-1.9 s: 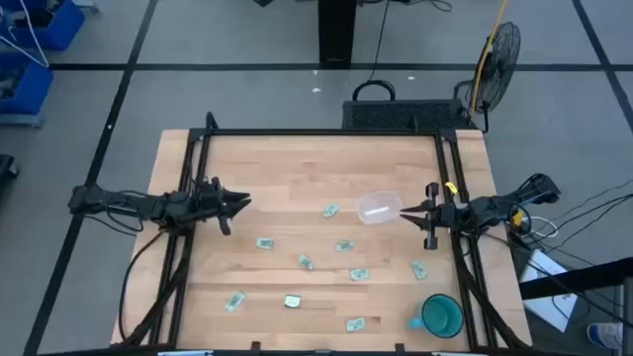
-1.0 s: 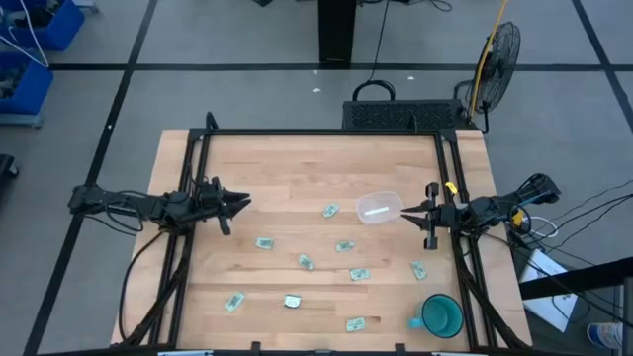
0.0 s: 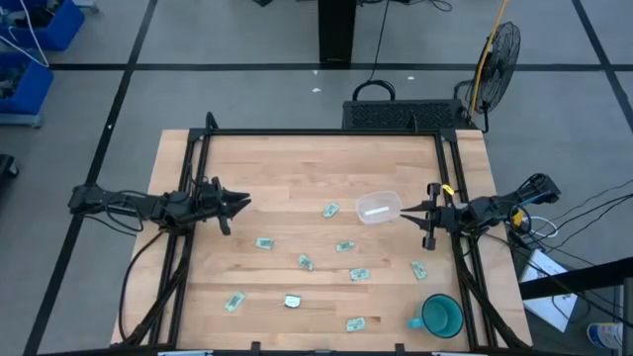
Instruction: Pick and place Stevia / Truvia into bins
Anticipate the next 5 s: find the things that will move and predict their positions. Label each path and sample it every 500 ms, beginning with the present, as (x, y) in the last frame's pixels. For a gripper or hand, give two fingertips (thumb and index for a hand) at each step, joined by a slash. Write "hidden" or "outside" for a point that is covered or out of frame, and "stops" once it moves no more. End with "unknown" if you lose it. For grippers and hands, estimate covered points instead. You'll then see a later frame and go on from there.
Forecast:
passer-by's hand: outside outside outside outside outside outside outside outside outside (9, 21)/(17, 23) (39, 48)/(46, 52)
robot's left gripper: (250, 196)/(251, 201) (250, 194)/(251, 200) (241, 182)/(240, 185) (229, 177)/(226, 180) (233, 168)/(232, 174) (261, 192)/(262, 198) (273, 194)/(273, 200) (273, 189)/(274, 194) stops
robot's right gripper: (399, 216)/(400, 213) (400, 213)/(400, 210) (441, 183)/(441, 180) (450, 184)/(450, 180) (422, 193)/(421, 183) (363, 216)/(364, 204) (332, 207)/(334, 199) (331, 202)/(335, 194) (332, 208)/(333, 200) stops

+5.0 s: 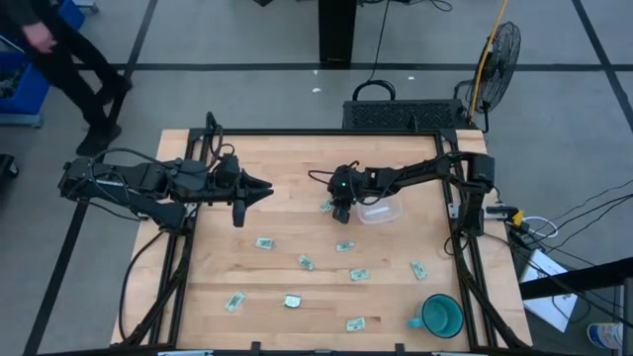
green sweetener packet: (327, 205) (333, 210) (379, 202) hidden hidden hidden (387, 212) stops
robot's left gripper: (272, 185)/(274, 191) (272, 185)/(274, 191) (272, 185)/(274, 191) (272, 185)/(274, 191) (272, 185)/(274, 191) (269, 194)/(271, 200) (276, 222)/(279, 227) (274, 233)/(279, 236) (267, 239)/(272, 243) (269, 241)/(270, 241) (321, 217)/(321, 217)
robot's right gripper: (331, 205)/(332, 201) (331, 204)/(331, 204) (379, 198)/(379, 198) (395, 199)/(395, 199) (389, 205)/(390, 205) (379, 202)/(382, 198) (352, 177)/(354, 174) (353, 174)/(355, 171) (353, 174)/(355, 171) (353, 174)/(355, 171) (352, 182)/(354, 179)

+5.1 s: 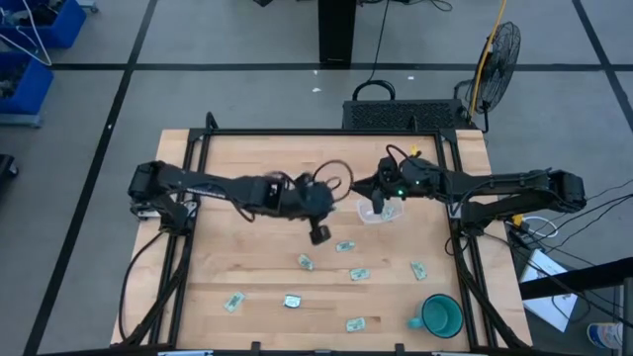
green sweetener packet: (418, 269) (418, 269) (418, 269) (418, 269) (418, 269) (418, 269) (418, 269) (418, 269) (408, 270) (383, 246) (378, 205)
robot's left gripper: (334, 206)/(334, 206) (346, 195)/(346, 195) (370, 207)/(370, 207) (368, 205)/(368, 206) (367, 202)/(368, 206) (367, 200)/(370, 207) (367, 199)/(370, 206) (367, 199)/(370, 206) (366, 191)/(369, 199) (347, 151)/(351, 161) (333, 140)/(337, 150)
robot's right gripper: (353, 187)/(354, 184) (381, 234)/(383, 231) (394, 245)/(397, 243) (401, 246)/(404, 244) (422, 257)/(426, 254) (420, 259)/(424, 253) (419, 264)/(424, 259) (420, 263)/(422, 262) (418, 266)/(418, 266) (378, 242)/(378, 242) (386, 195)/(386, 195)

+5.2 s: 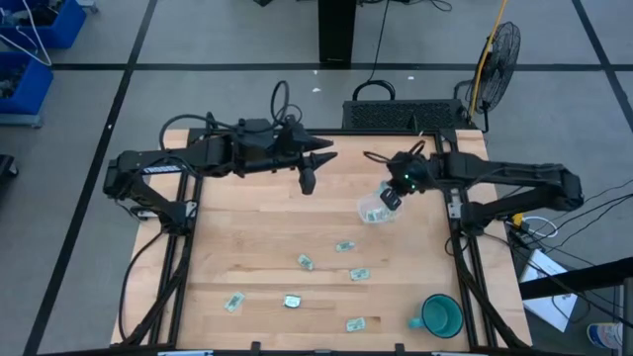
green sweetener packet: (383, 189) (380, 202) (380, 209) hidden hidden hidden (379, 210) hidden hidden hidden hidden
robot's left gripper: (332, 143)/(336, 153) (332, 146)/(335, 156) (332, 146)/(335, 156) (331, 148)/(334, 158) (304, 164)/(308, 173) (295, 162)/(298, 171) (258, 188)/(262, 196) (256, 203)/(258, 212) stops
robot's right gripper: (389, 183)/(389, 183) (385, 196)/(385, 196) (385, 204)/(386, 203) (378, 203)/(382, 200) (354, 193)/(356, 189) (341, 186)/(342, 178) (324, 214)/(324, 206) (342, 242)/(343, 236) (346, 248)/(346, 242) (346, 248)/(346, 239) (345, 246)/(344, 235)

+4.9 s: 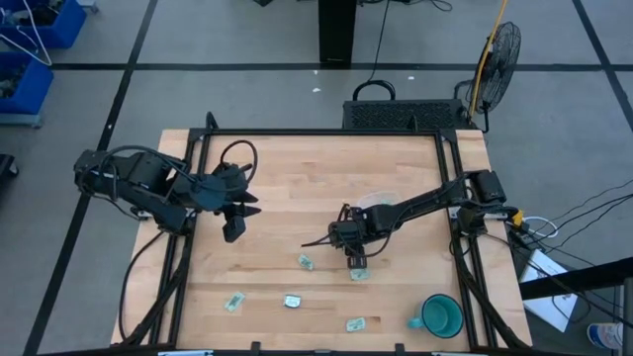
robot's right gripper: (346, 248)/(345, 237) (347, 248)/(346, 239) (348, 244)/(348, 239) (353, 224)/(353, 222) (385, 205)/(386, 202) (377, 201)/(378, 198) (377, 209)/(377, 205) (373, 209)/(375, 201) (364, 264)/(361, 256) (365, 270)/(364, 262) (366, 271)/(366, 263)

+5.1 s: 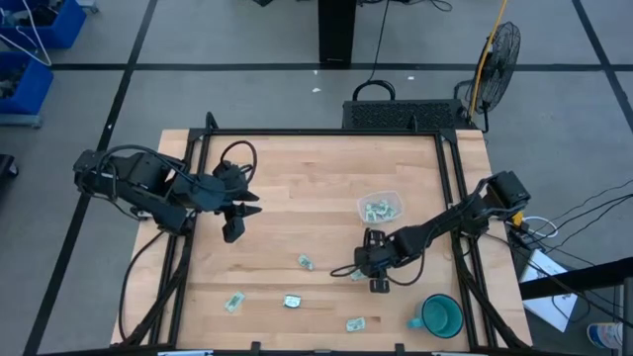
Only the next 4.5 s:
green sweetener packet: (359, 274) (361, 271) (368, 243) (375, 216) hidden hidden hidden hidden hidden hidden
robot's left gripper: (259, 199)/(261, 209) (259, 199)/(261, 209) (259, 198)/(262, 208) (259, 198)/(262, 208) (259, 198)/(262, 208) (259, 198)/(262, 208) (259, 200)/(262, 209) (280, 231)/(283, 239) (287, 241)/(291, 247) (300, 251)/(303, 258)
robot's right gripper: (367, 270)/(367, 263) (367, 265)/(367, 265) (376, 206)/(376, 206) (389, 203)/(389, 203) (390, 211)/(390, 211) (389, 212)/(391, 209) (359, 207)/(360, 202) (338, 216)/(339, 209) (334, 213)/(334, 206) (334, 212)/(334, 206)

